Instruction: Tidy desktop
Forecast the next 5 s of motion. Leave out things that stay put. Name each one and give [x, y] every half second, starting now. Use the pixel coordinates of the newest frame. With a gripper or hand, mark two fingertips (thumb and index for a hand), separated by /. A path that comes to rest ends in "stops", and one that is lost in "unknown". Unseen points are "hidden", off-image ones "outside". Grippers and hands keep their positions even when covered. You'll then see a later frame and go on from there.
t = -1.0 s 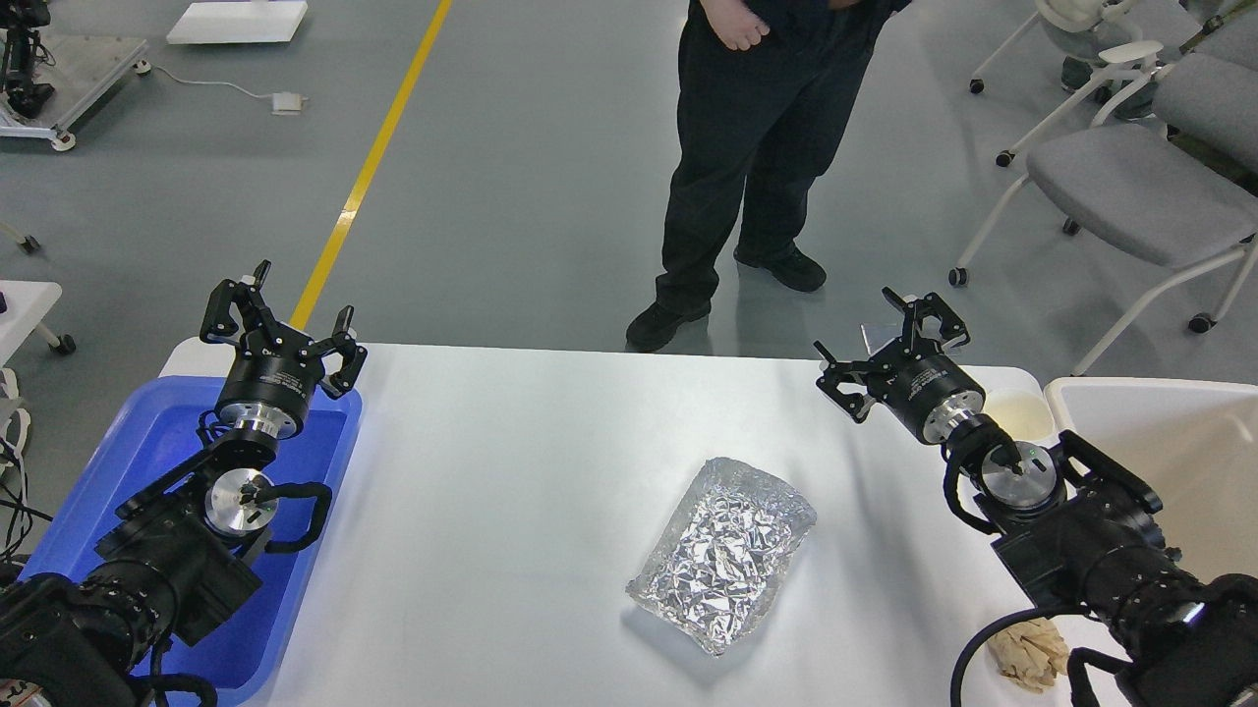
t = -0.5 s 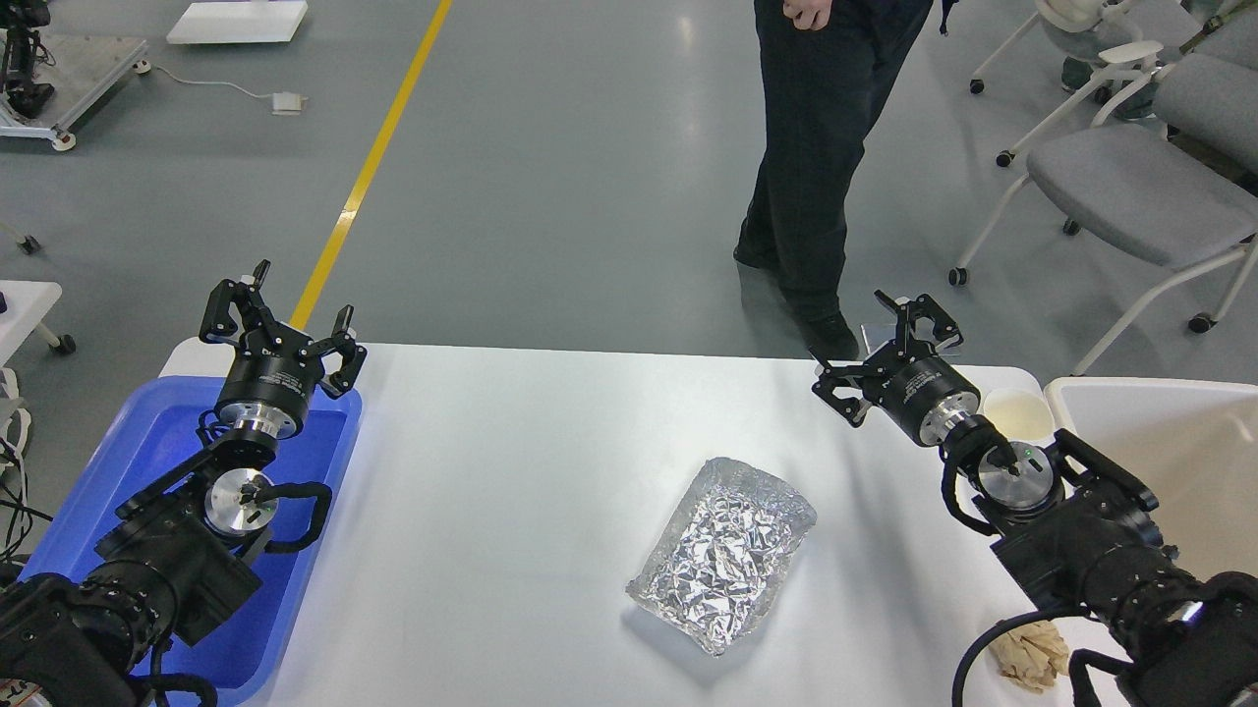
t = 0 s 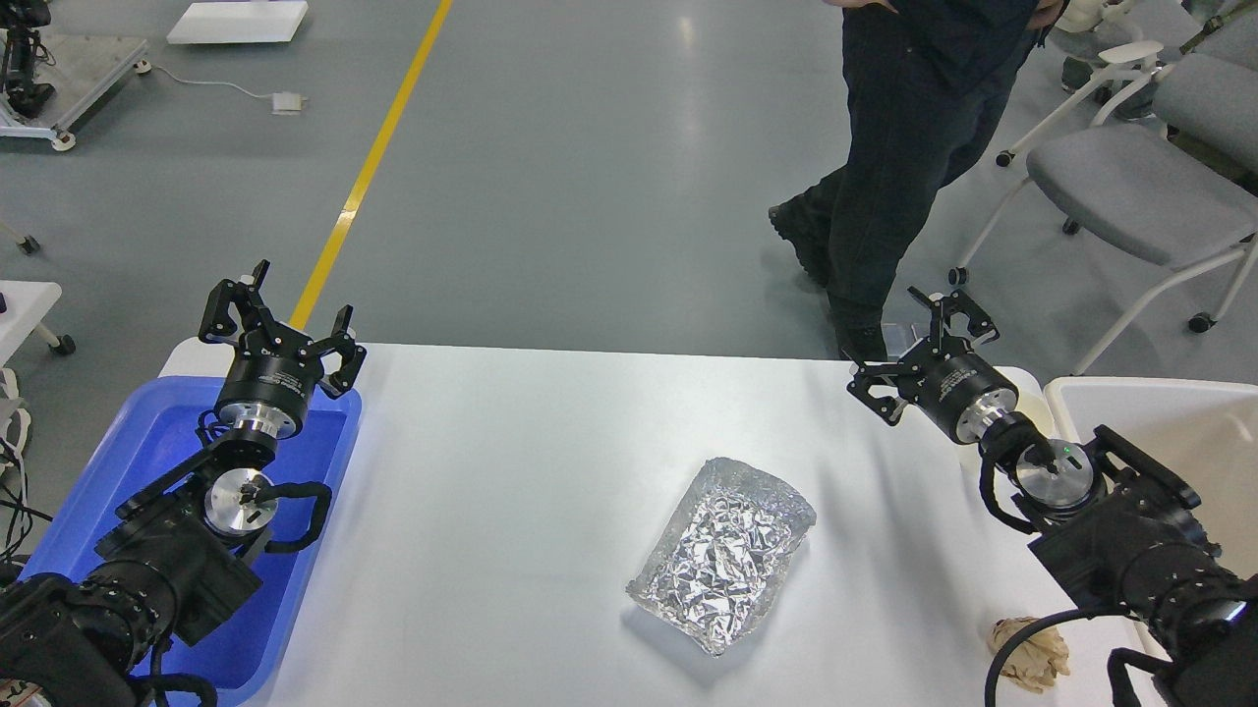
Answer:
white paper cup: [1004, 432] [1004, 432] [1004, 432] [1004, 432] [1004, 432] [1004, 432] [1004, 432] [1004, 432] [999, 430] [987, 418] [1002, 393]
person's hand: [890, 8]/[877, 6] [923, 21]/[915, 43] [980, 36]/[967, 49] outside [1062, 102]/[1046, 112] [1028, 106]/[1010, 116] outside outside outside outside outside
robot's right gripper: [912, 296]/[851, 346] [968, 282]/[906, 338] [984, 265]/[932, 334] [976, 274]/[966, 350] [1001, 316]/[1041, 370] [1020, 342]/[1078, 379] [1007, 370]/[1072, 397] [997, 386]/[1062, 411] [990, 397]/[1030, 412] [1009, 418]/[1009, 418] [1016, 399]/[1016, 399]

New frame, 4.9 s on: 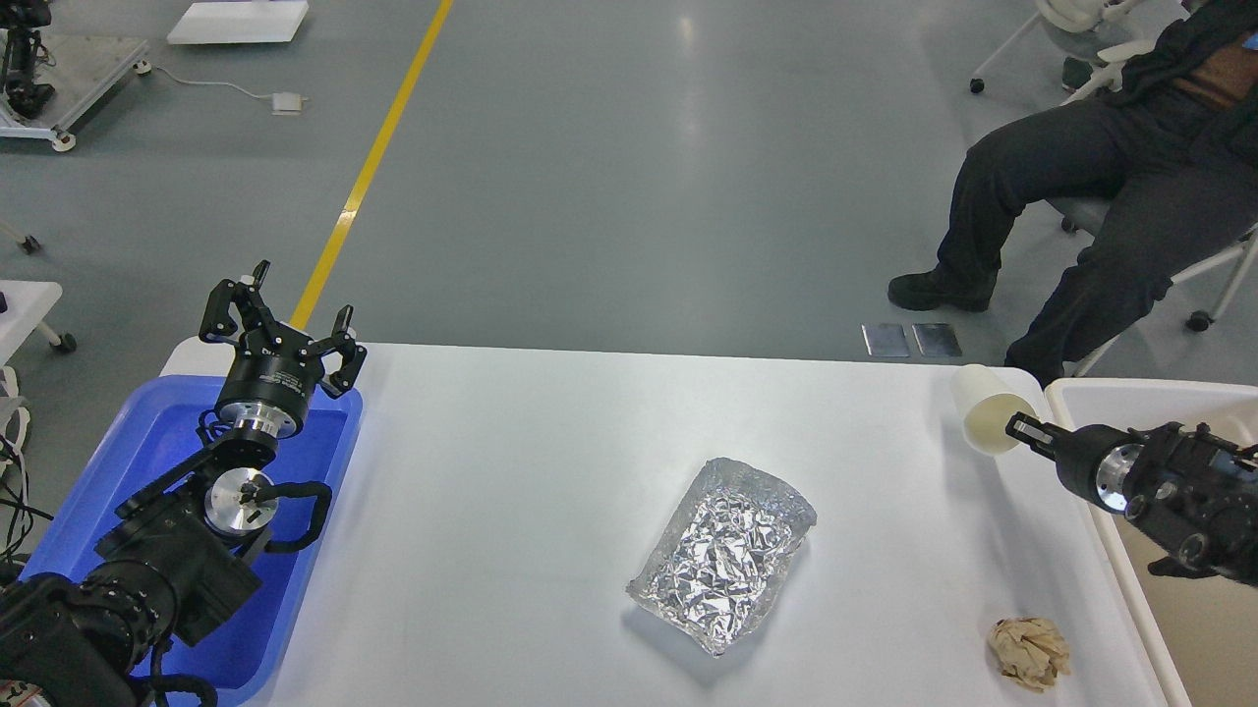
white paper cup: [991, 409] [1053, 325] [1142, 241] hidden hidden [1236, 489] [1222, 520] hidden hidden hidden hidden
robot's right gripper: [1011, 407]/[1011, 407] [1070, 333]/[1070, 333] [1172, 232]/[1172, 232] outside outside outside [1253, 550]/[1253, 550] outside/[1253, 591] outside outside/[1200, 333] [1105, 188]/[1026, 249]

